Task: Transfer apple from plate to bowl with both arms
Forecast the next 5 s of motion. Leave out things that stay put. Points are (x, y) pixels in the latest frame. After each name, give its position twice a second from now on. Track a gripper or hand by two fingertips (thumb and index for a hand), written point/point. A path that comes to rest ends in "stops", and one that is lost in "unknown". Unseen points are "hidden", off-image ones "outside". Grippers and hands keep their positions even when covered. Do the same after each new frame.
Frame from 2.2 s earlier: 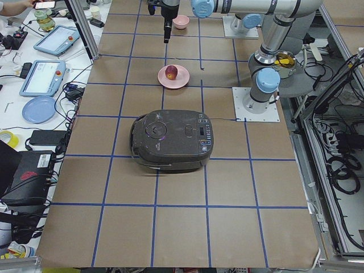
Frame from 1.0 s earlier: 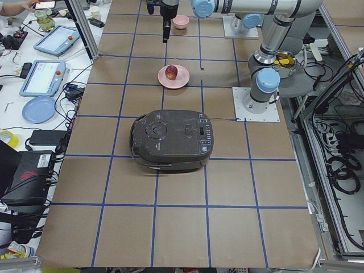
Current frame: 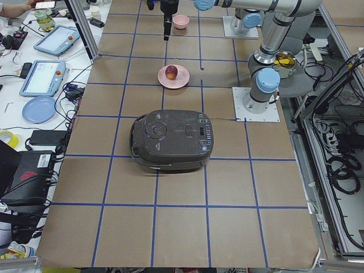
human hand: (32, 7)/(36, 3) (24, 20)/(23, 18) (19, 28)/(14, 29) stops
robot's left gripper: (166, 42)/(166, 30) (167, 42)/(167, 31) (167, 42)/(167, 30) (166, 42)/(166, 30) (166, 44)/(166, 33) (167, 53)/(166, 41) (166, 60)/(166, 49) (167, 69)/(168, 58) (170, 74)/(170, 63) (171, 77)/(171, 67) (170, 79)/(170, 71)
robot's right gripper: outside outside outside outside outside outside (173, 5)/outside (178, 18)/(179, 12) (181, 22)/(182, 18) (180, 19)/(180, 19) (178, 24)/(178, 24)

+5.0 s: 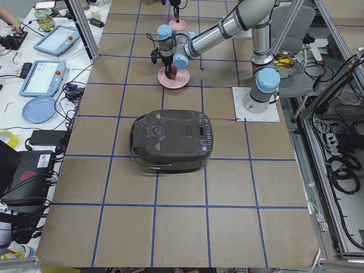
red apple: (171, 72) (168, 62) (169, 53) (171, 44) (174, 42) (177, 41) stops
pink bowl: (177, 26) hidden hidden (179, 42) stops
robot's left gripper: (169, 79)/(170, 71) (166, 69)/(166, 61) (166, 62)/(166, 53) (169, 51)/(169, 42) (172, 41)/(172, 32) (178, 42)/(178, 34) (179, 43)/(180, 35) (178, 44)/(179, 35) (178, 43)/(179, 33) (172, 49)/(173, 39) (168, 54)/(168, 43)
robot's right gripper: (178, 25)/(178, 25) (180, 36)/(180, 36) (179, 37)/(180, 36) (169, 18)/(171, 11) outside outside stops

